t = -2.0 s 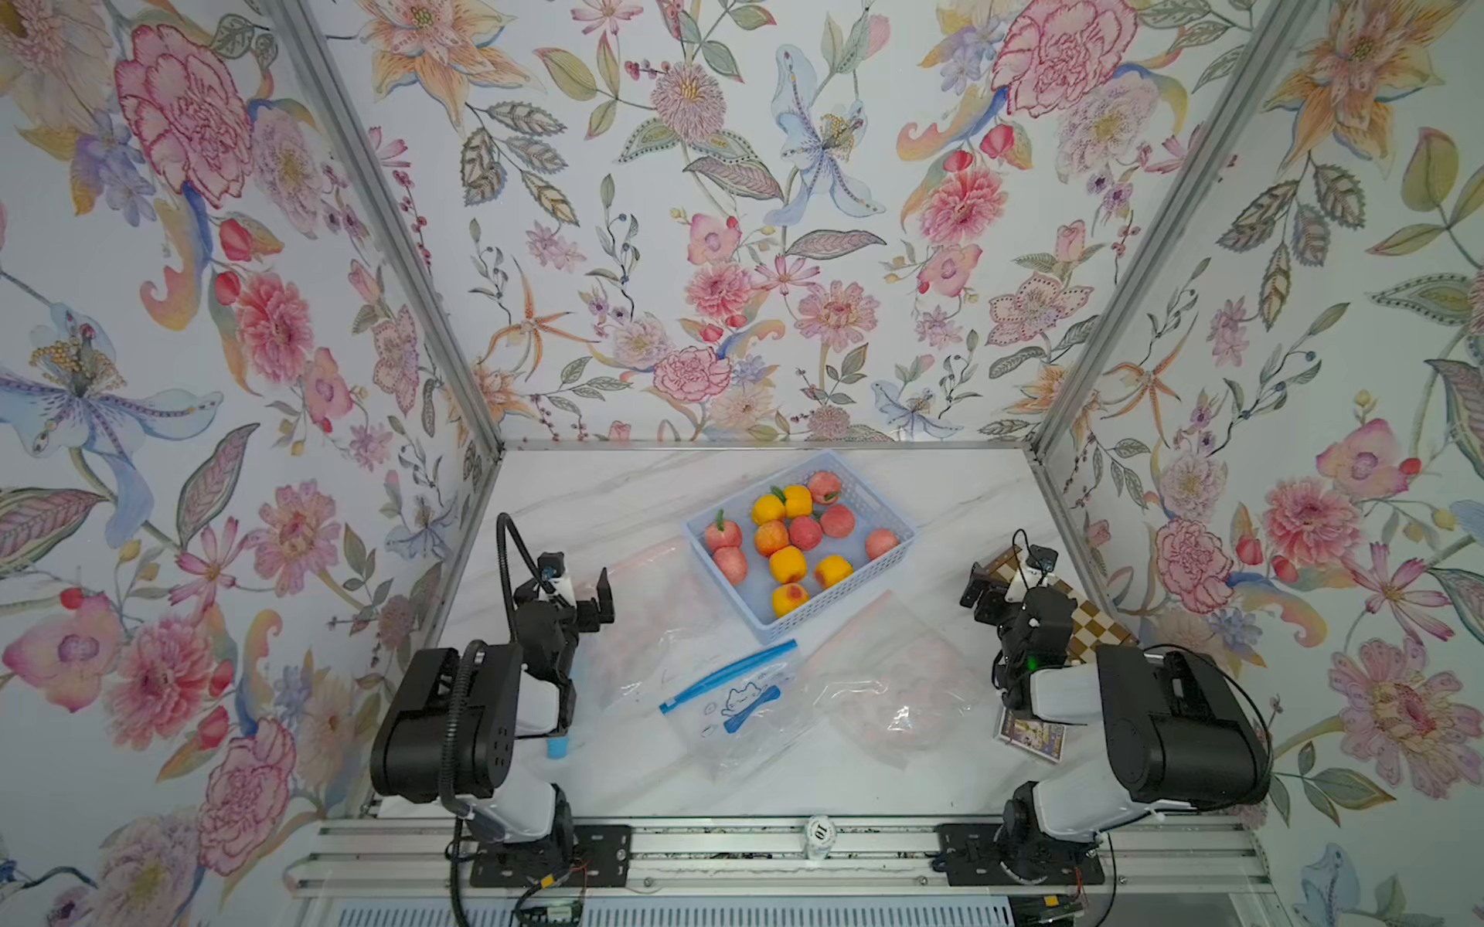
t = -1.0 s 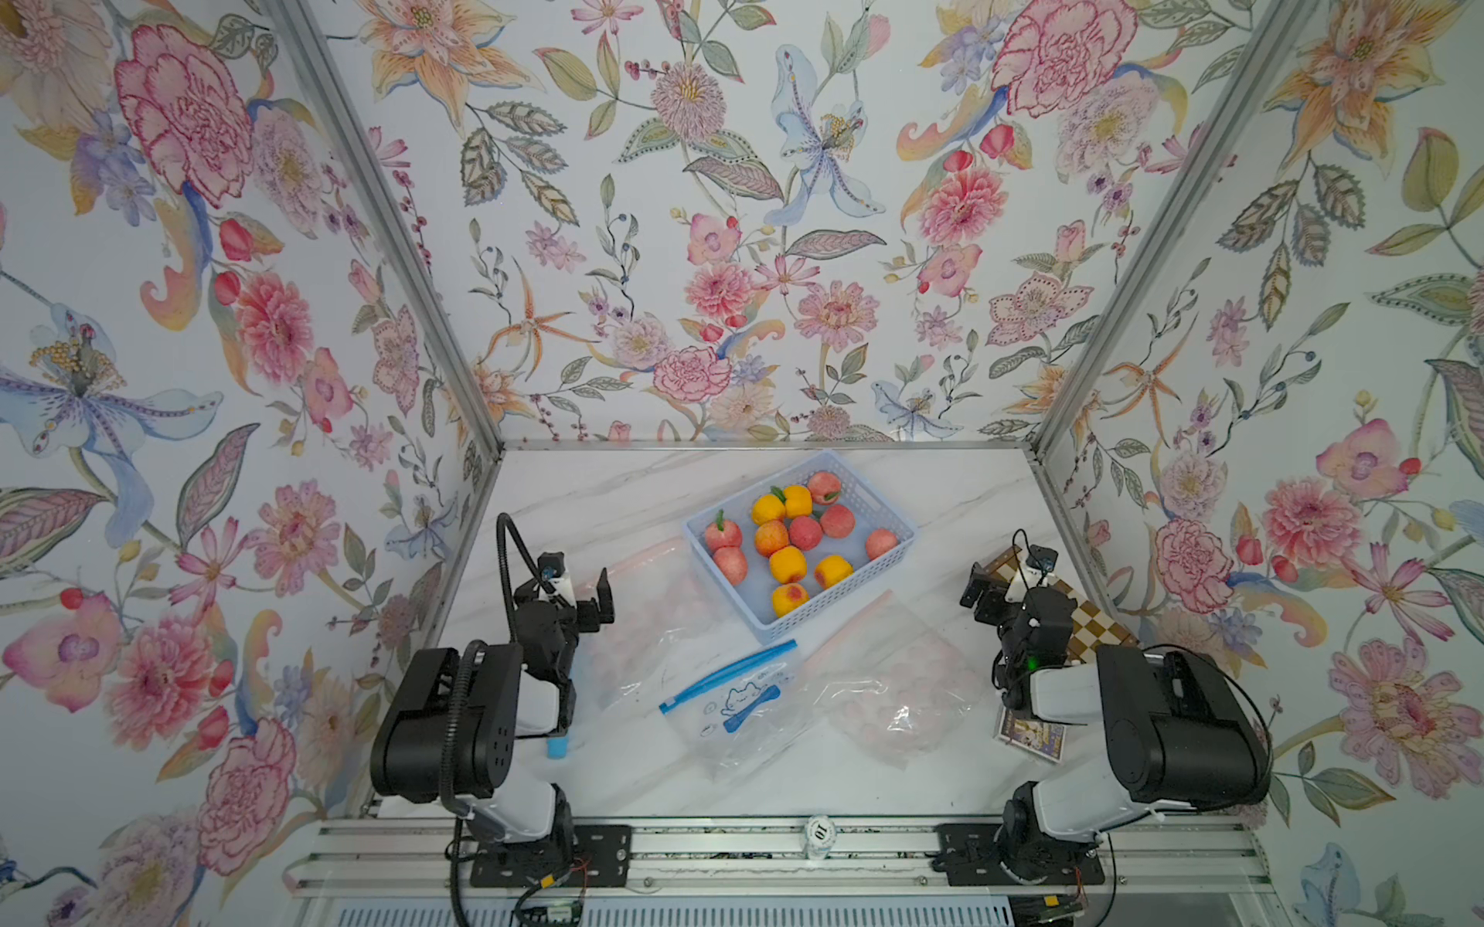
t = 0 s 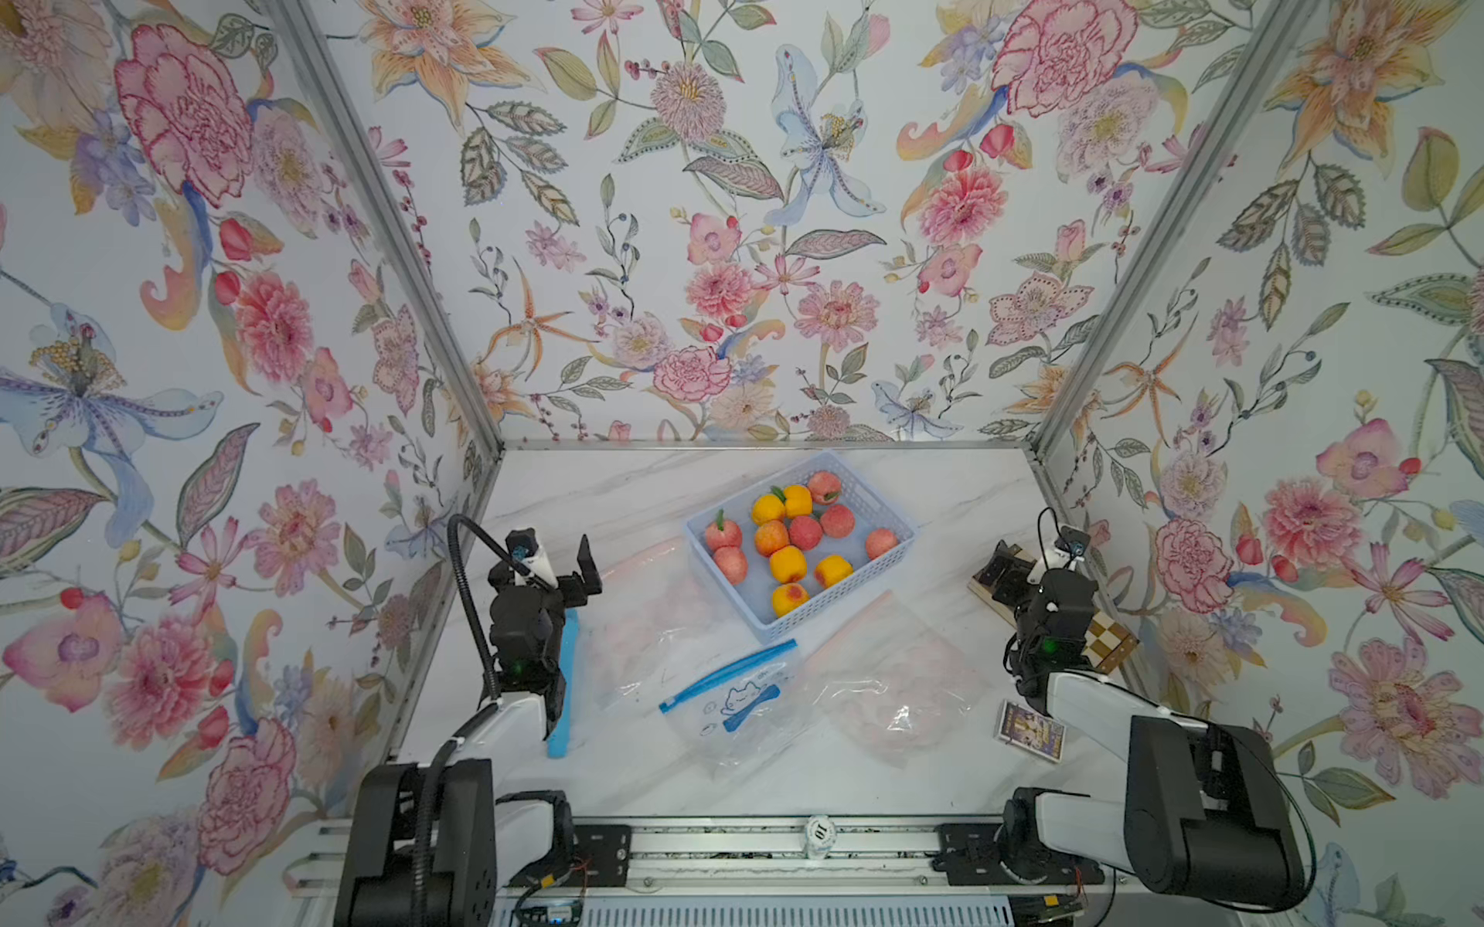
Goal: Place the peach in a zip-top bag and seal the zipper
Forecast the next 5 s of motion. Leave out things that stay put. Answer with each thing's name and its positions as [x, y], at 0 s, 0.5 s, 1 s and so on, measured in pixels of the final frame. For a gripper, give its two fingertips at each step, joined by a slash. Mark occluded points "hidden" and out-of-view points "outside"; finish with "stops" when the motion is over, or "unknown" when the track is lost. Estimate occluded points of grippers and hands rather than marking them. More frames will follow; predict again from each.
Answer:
clear zip-top bag with pink zipper: [642, 621] [642, 621] [642, 621] [645, 626] [645, 623] [645, 605] [641, 563] [659, 528] [692, 523] stops
robot's left gripper: [524, 548]/[585, 540] [623, 566]/[679, 566] [656, 578]/[708, 578] [666, 598]/[702, 599] [685, 592]/[687, 592] [683, 543]/[683, 543] [688, 530]/[688, 530] [704, 546]/[705, 546] [724, 566]/[724, 566] stops
robot's right gripper: [1001, 546]/[1060, 566] [996, 546]/[1054, 571] [987, 549]/[1047, 574] [983, 548]/[1043, 571] [981, 549]/[1041, 572] [973, 539]/[1035, 560] [972, 512]/[1035, 534] [904, 473]/[947, 492] [825, 469]/[841, 479] [761, 503]/[772, 509] [746, 515]/[754, 520]

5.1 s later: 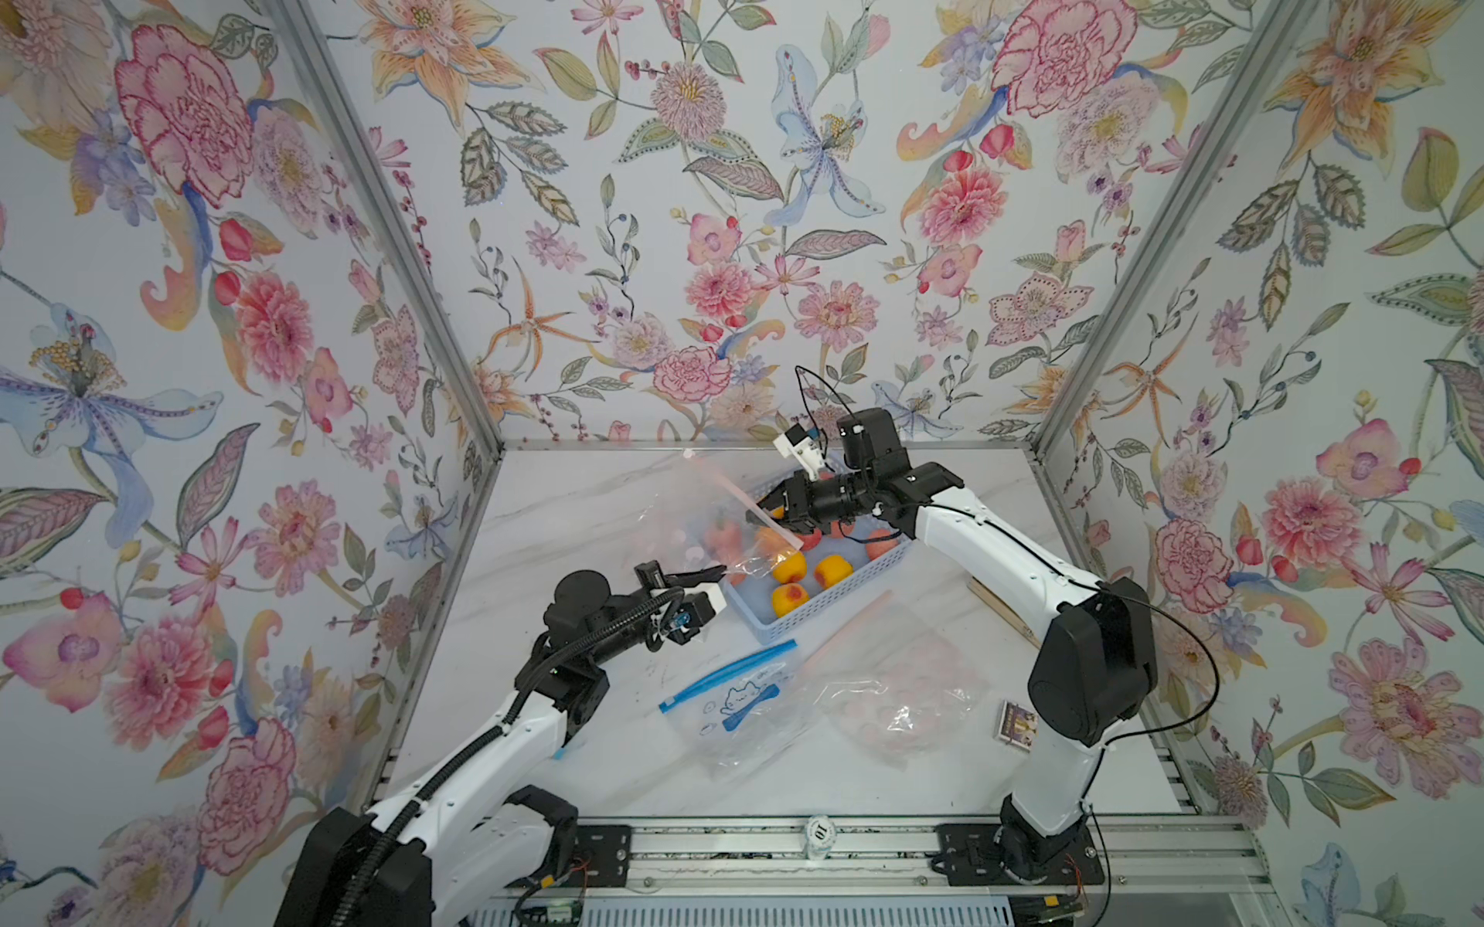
clear zip-top bag with pink zipper: [696, 519] [707, 510] [689, 487] [664, 473] [666, 483] [669, 492] [673, 502] [673, 521] [668, 555] [667, 579] [663, 578]
robot's left gripper: [726, 569]/[726, 569] [703, 527]/[743, 584] [671, 494]/[719, 496] [687, 492]/[732, 479] [684, 503]/[725, 492] [688, 508]/[721, 498] [682, 509]/[682, 509] [666, 537]/[667, 537] [689, 562]/[689, 562] [692, 566]/[692, 566] [678, 553]/[679, 553]
robot's right gripper: [747, 517]/[751, 519] [761, 508]/[762, 509] [754, 500]/[755, 500] [724, 502]/[726, 502] [726, 498]/[727, 498] [723, 492]/[724, 492] [751, 491]/[752, 491] [724, 522]/[729, 522] [700, 515]/[725, 514] [712, 513]/[719, 513] [741, 535]/[743, 535]

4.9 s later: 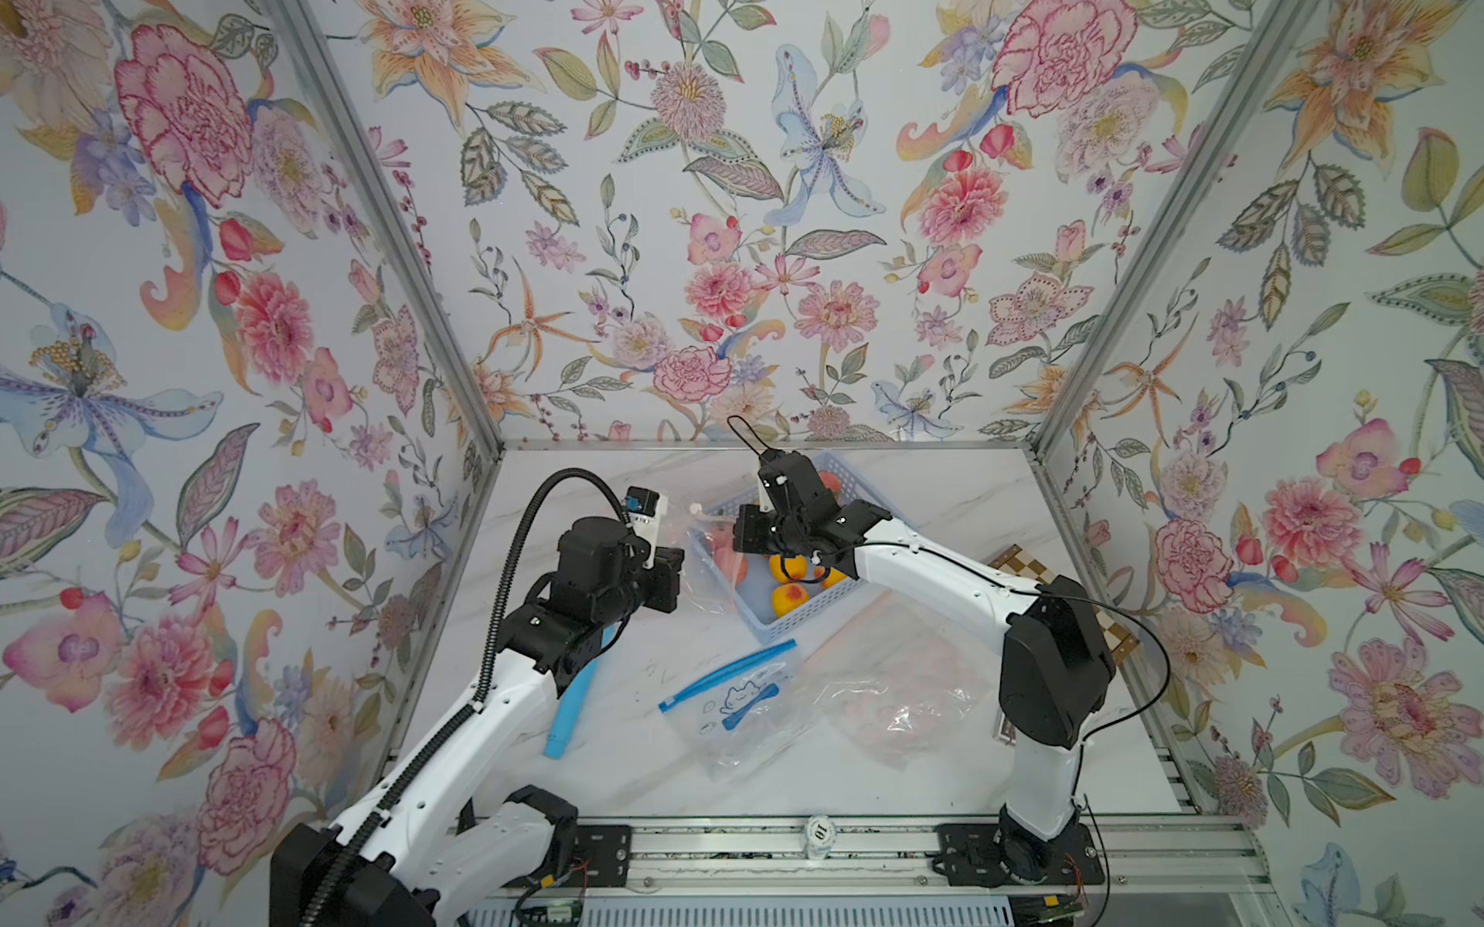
yellow peach: [786, 563] [786, 563] [786, 563] [786, 563] [786, 563] [786, 563] hidden [770, 528] [723, 533] [716, 552] [710, 570]
robot's right gripper: [735, 529]/[736, 529] [737, 542]/[740, 543] [727, 531]/[755, 533] [775, 537]/[812, 542] [772, 558]/[811, 558] [769, 566]/[807, 564] [779, 562]/[805, 560] [768, 533]/[794, 531] [720, 538]/[742, 534] [710, 554]/[732, 551] [699, 570]/[732, 564]

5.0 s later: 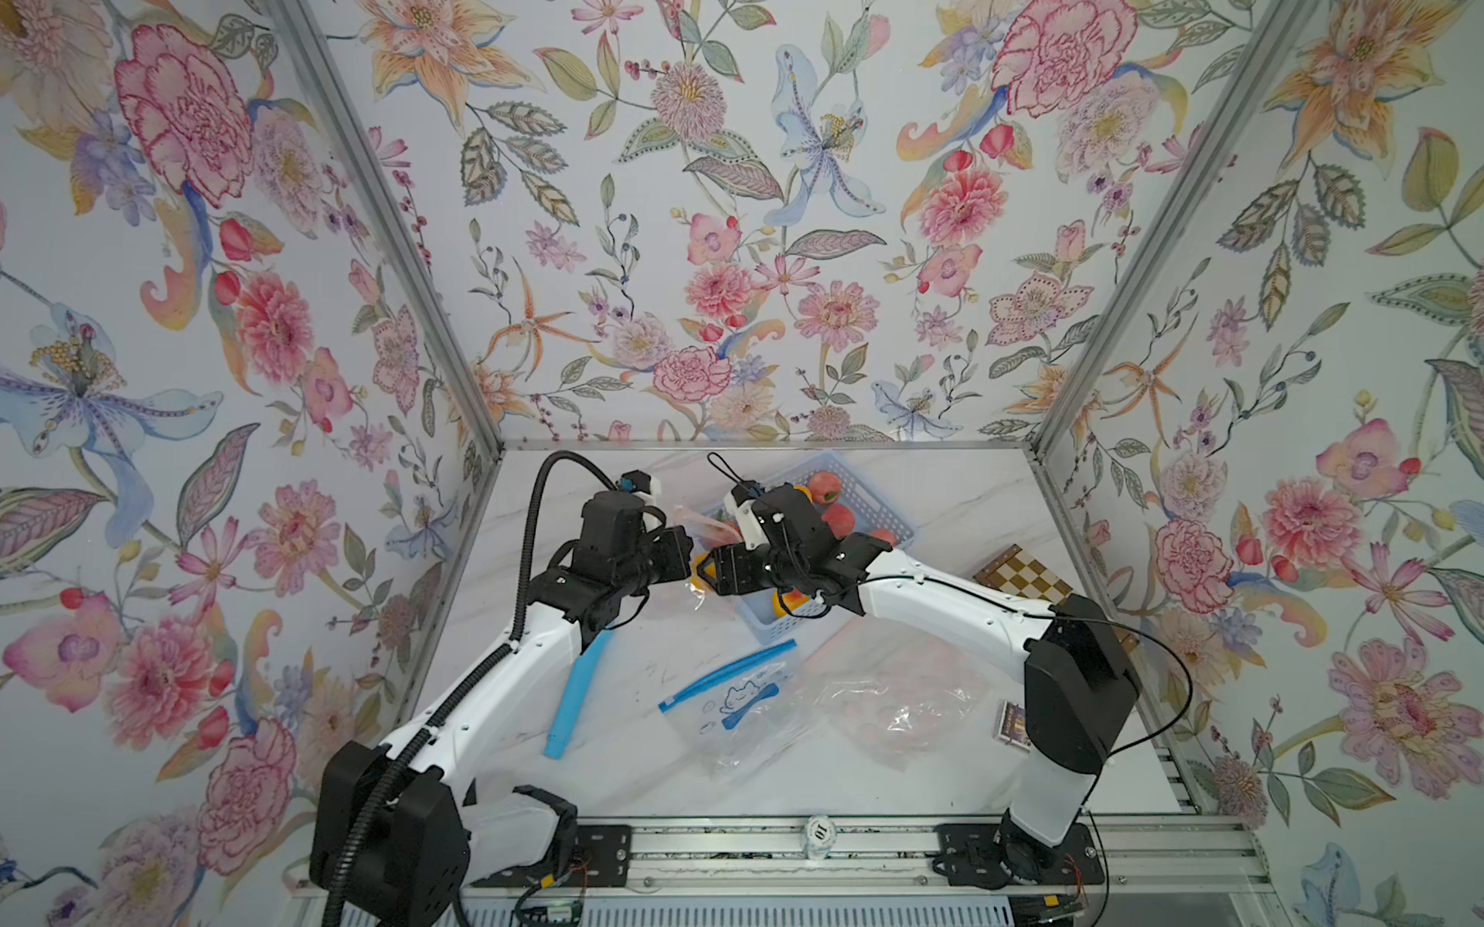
yellow peach: [710, 570] [656, 603] [654, 605] [652, 606] [647, 610] stops
robot's right gripper: [699, 570]/[732, 564] [723, 537]/[755, 533] [750, 528]/[783, 534] [732, 547]/[763, 555] [723, 557]/[753, 565] [721, 560]/[752, 568] [741, 561]/[763, 567] [757, 533]/[781, 537] [726, 535]/[750, 534] [709, 552]/[733, 550] [706, 552]/[739, 550]

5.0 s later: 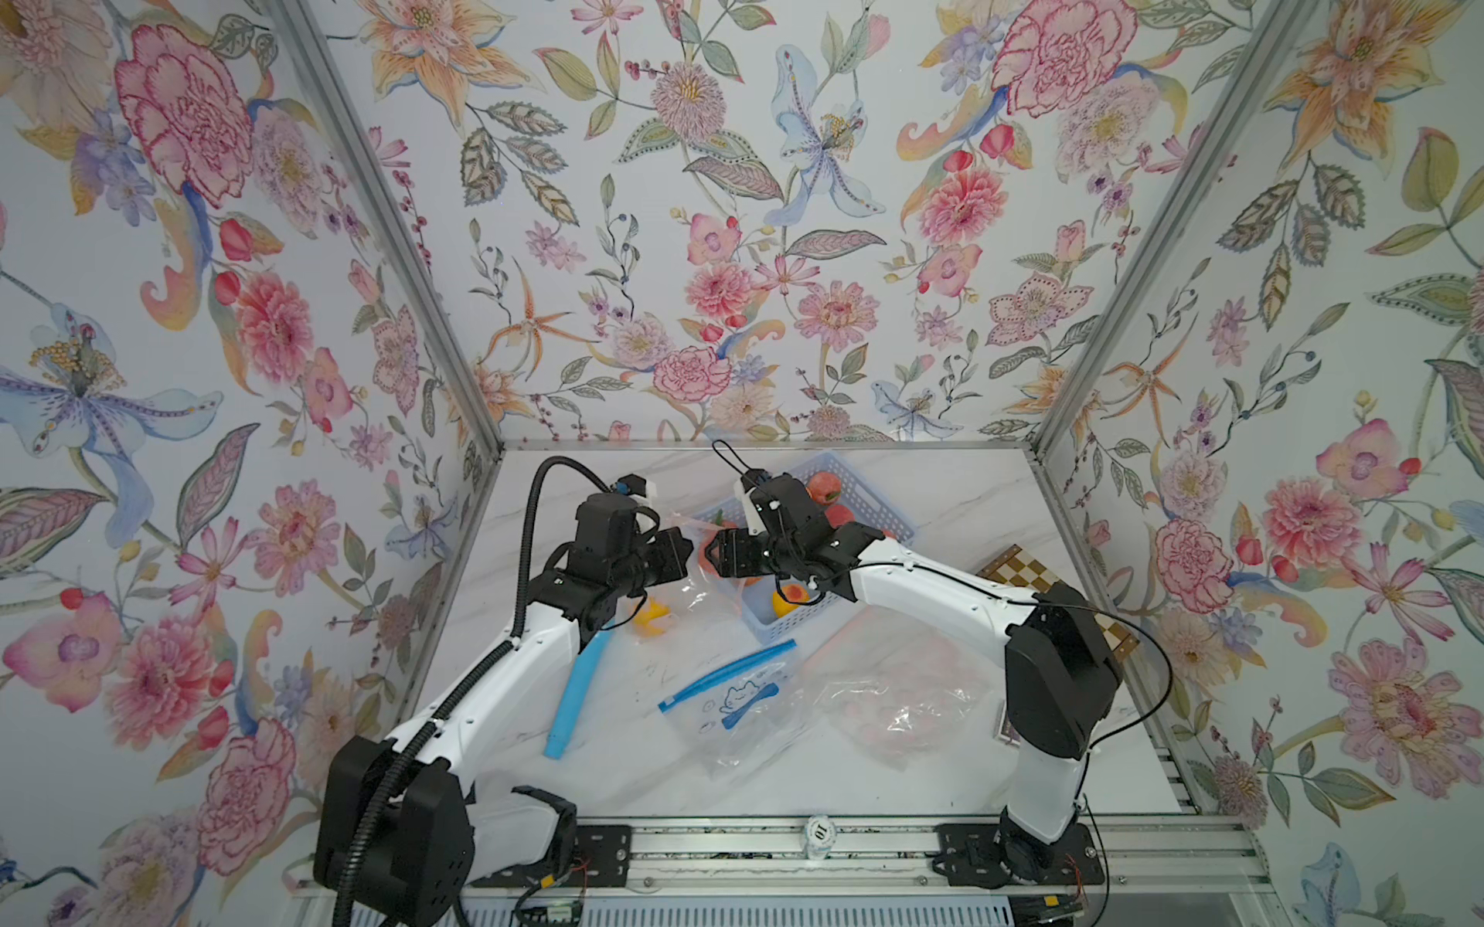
pink peach: [712, 552] [683, 586] [677, 593] stops
orange peach: hidden [751, 563] [751, 563] [751, 563] [751, 563] [751, 563] [751, 563] [753, 561] [757, 544] [745, 529] [723, 535]
robot's right gripper: [707, 552]/[739, 550] [709, 543]/[743, 540] [746, 515]/[780, 517] [765, 544]/[798, 549] [747, 550]/[783, 555] [738, 557]/[773, 562] [739, 567]/[770, 570] [744, 566]/[768, 568] [749, 553]/[772, 554] [741, 539]/[763, 538] [716, 547]/[738, 543]

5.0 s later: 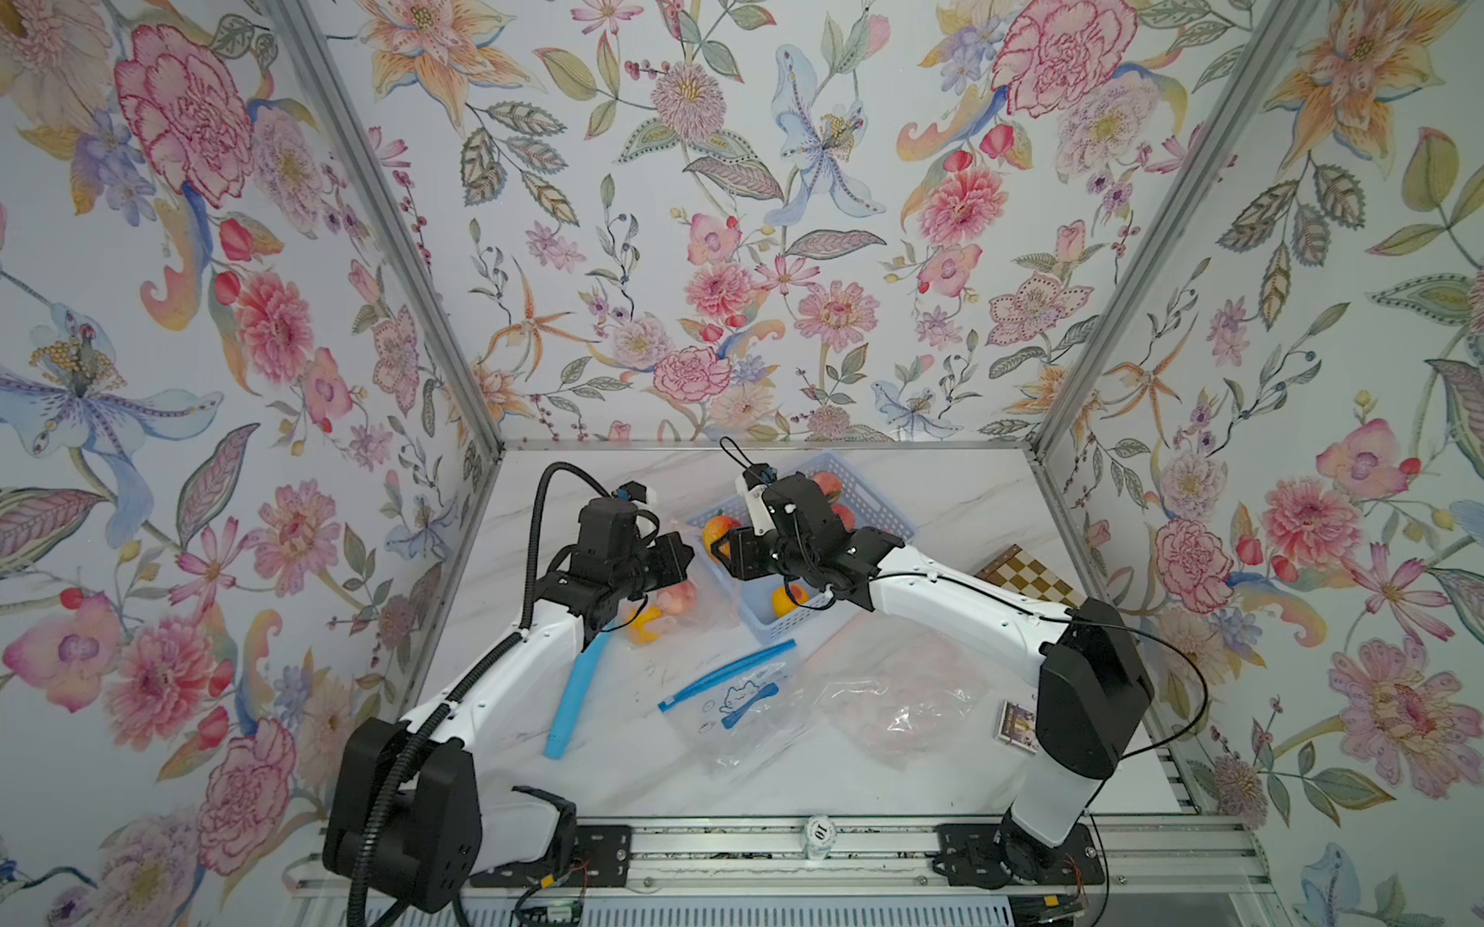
orange peach: [721, 535] [714, 545] [714, 549] [705, 577] [701, 583] [689, 593] [676, 604] [663, 615] stops
robot's left gripper: [691, 551]/[691, 551] [696, 552]/[697, 552] [701, 553]/[701, 552] [705, 552]/[705, 552] [702, 551]/[702, 551] [702, 552]/[703, 551] [685, 550]/[685, 550] [649, 542]/[650, 542] stops
robot's right gripper: [715, 548]/[737, 544] [706, 557]/[730, 552] [706, 556]/[738, 550] [707, 558]/[743, 551] [720, 543]/[752, 540] [734, 564]/[757, 568] [719, 553]/[720, 553] [712, 540]/[713, 540] [708, 545]/[728, 542] [738, 504]/[773, 504] [733, 533]/[769, 538]

